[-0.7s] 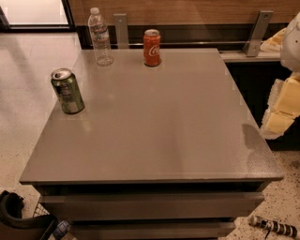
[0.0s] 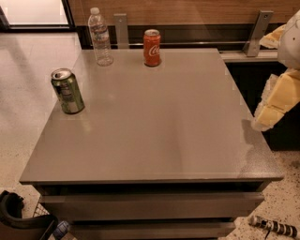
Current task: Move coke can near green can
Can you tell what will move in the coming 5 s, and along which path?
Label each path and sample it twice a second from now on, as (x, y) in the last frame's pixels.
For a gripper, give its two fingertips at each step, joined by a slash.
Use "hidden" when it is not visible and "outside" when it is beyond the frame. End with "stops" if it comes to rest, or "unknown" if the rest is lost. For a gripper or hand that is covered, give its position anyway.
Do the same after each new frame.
robot gripper with yellow fingers: (256, 127)/(257, 113) (241, 106)/(244, 94) (226, 85)/(230, 75) (213, 69)/(218, 61) (203, 63)/(208, 56) (194, 58)/(198, 51) (176, 53)/(181, 47) (156, 49)/(161, 43) (145, 46)/(150, 41) (141, 47)/(147, 40) (140, 47)/(147, 39)

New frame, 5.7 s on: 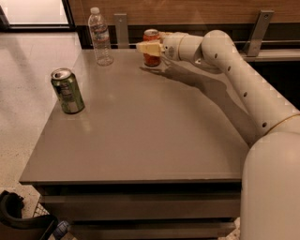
red coke can: (152, 48) (149, 49) (147, 49) (145, 49) (142, 46) (139, 45) (128, 63) (113, 84) (100, 92) (99, 98) (97, 100)
robot gripper with yellow fingers: (137, 46)/(147, 36) (137, 46)/(145, 36) (136, 46)/(143, 37) (135, 44)/(141, 36) (131, 41)/(138, 32) (127, 40)/(133, 30) (115, 60)/(123, 46) (100, 83)/(110, 65) (87, 93)/(97, 72) (85, 97)/(95, 77) (84, 98)/(93, 79)

